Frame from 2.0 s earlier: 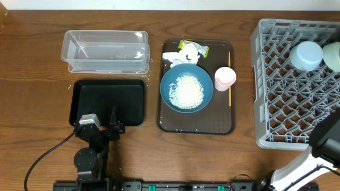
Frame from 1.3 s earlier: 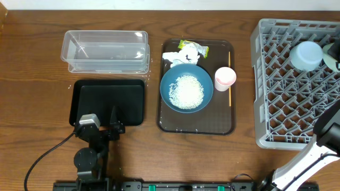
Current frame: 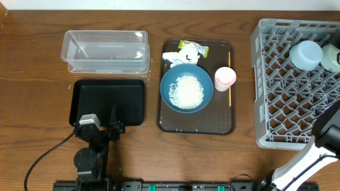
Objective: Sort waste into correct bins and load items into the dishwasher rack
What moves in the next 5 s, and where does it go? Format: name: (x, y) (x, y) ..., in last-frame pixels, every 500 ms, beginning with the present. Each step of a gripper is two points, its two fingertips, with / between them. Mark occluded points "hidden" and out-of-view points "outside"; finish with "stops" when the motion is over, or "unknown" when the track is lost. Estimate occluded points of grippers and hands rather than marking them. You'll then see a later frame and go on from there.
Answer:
right gripper: (330, 41)/(338, 57) (327, 47)/(331, 61) (309, 41)/(313, 53) (295, 36)/(298, 47) (295, 36)/(298, 47) (294, 36)/(297, 47) (269, 23)/(274, 34) (226, 38)/(225, 50) (211, 63)/(222, 67) (210, 72)/(223, 73) (211, 76)/(222, 76)

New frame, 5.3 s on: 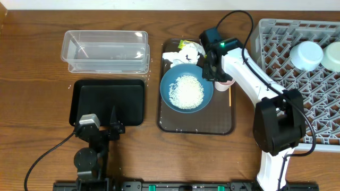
pink cup: (225, 79) (235, 69) (251, 60) (289, 59) (313, 65) (319, 73) (321, 73) (321, 72) (320, 72) (320, 72) (320, 76)
right gripper: (211, 79)/(222, 77) (222, 69)/(228, 68) (240, 59)/(245, 60) (287, 56)/(294, 63) (317, 61)/(323, 72) (324, 71)/(327, 84) (325, 72)/(328, 85) (322, 73)/(326, 85) (319, 74)/(324, 86) (317, 76)/(324, 87) (319, 79)/(328, 90)

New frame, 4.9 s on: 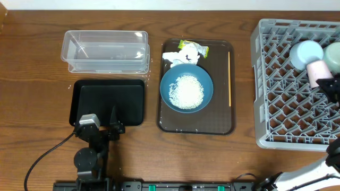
pink cup: (320, 74) (320, 86) stops
right gripper: (317, 81)/(326, 91) (325, 73)/(335, 87) (312, 45)/(311, 57) (261, 43)/(260, 53) (238, 57)/(243, 63) (223, 73)/(236, 75) (221, 79)/(234, 80) (220, 75)/(233, 76) (219, 78)/(231, 78) (223, 79)/(228, 79) (229, 72)/(233, 72)

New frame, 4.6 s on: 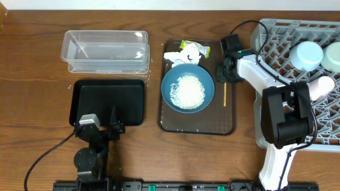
wooden chopstick: (225, 79) (233, 71) (283, 38) (272, 52) (269, 60) (267, 67) stops
right gripper: (224, 79)/(227, 79) (231, 70)/(235, 70) (280, 43)/(285, 44) (265, 53)/(270, 55) (243, 51)/(248, 57) (221, 50)/(225, 59) (245, 43)/(246, 54) (280, 35)/(276, 48) (285, 34)/(280, 47) stops

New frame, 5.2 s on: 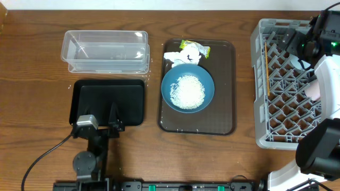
left gripper: (90, 103)/(114, 102) (105, 97)/(127, 107) (125, 80)/(136, 104) (178, 80)/(176, 99) (209, 87)/(203, 103) (206, 91)/(215, 104) (204, 93)/(214, 105) (204, 93)/(215, 105) (203, 94)/(213, 106) (204, 95)/(214, 106) (205, 97)/(213, 106)

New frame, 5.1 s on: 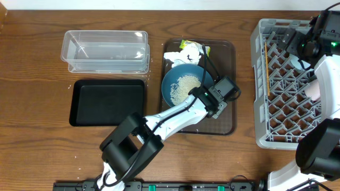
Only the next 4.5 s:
blue bowl of rice: (188, 88) (188, 88) (187, 89) (187, 89) (187, 87) (177, 83) (158, 81) (145, 82) (143, 83) (139, 83)
left gripper: (205, 97)/(212, 106) (206, 99)/(209, 103) (206, 100)/(209, 103) (206, 100)/(209, 104) (207, 98)/(210, 102) (197, 91)/(200, 94) (178, 82)/(182, 84) (166, 75)/(169, 77) (161, 71)/(165, 72) (153, 70)/(157, 71)

